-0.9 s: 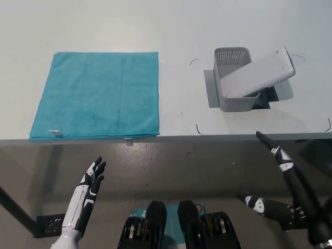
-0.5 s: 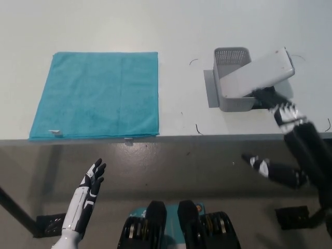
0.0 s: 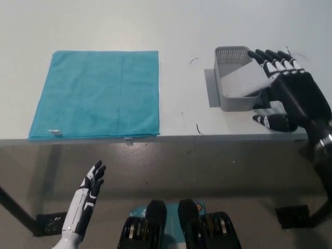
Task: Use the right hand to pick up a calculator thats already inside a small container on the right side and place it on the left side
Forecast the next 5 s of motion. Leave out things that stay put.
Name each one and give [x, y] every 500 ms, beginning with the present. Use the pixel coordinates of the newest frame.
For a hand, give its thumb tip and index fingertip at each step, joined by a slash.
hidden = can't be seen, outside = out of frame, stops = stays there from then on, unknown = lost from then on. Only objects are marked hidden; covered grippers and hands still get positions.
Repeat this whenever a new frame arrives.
white rectangular calculator: [257, 74] [257, 74] [257, 74] [257, 74] [257, 74] [260, 72] [262, 72] [259, 72] [230, 24] [151, 0] [91, 36]
left robot hand: [103, 181]/[100, 161] [103, 181]/[100, 162] [102, 181]/[100, 163] [102, 183]/[100, 164] [102, 183]/[100, 164] [102, 183]/[100, 165] [102, 185]/[100, 166] [102, 186]/[100, 167] [102, 186]/[100, 167] [101, 187]/[99, 168] [100, 195]/[98, 176]
right robot hand: [254, 118]/[248, 52] [272, 103]/[261, 45] [274, 102]/[263, 46] [264, 103]/[250, 51] [262, 95]/[251, 56] [265, 89]/[256, 54] [264, 87]/[257, 60] [262, 86]/[254, 62] [236, 40]/[225, 13] [165, 6]/[149, 0] [105, 49]/[86, 21]

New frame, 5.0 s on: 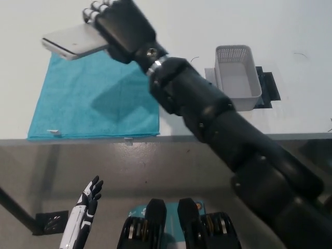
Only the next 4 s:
white rectangular calculator: [91, 36] [72, 54] [89, 71] [113, 84] [128, 97] [129, 100] stops
left robot hand: [100, 195]/[98, 176] [101, 193]/[99, 174] [101, 195]/[99, 176] [102, 192]/[100, 174] [103, 190]/[101, 172] [103, 189]/[101, 171] [102, 191]/[101, 172] [104, 188]/[103, 169] [106, 184]/[105, 166]
right robot hand: [105, 49]/[86, 21] [83, 66]/[67, 43] [100, 80]/[93, 62] [118, 93]/[108, 62] [133, 107]/[124, 63] [123, 100]/[125, 54] [97, 55]/[104, 9] [135, 81]/[145, 28] [186, 136]/[201, 81]

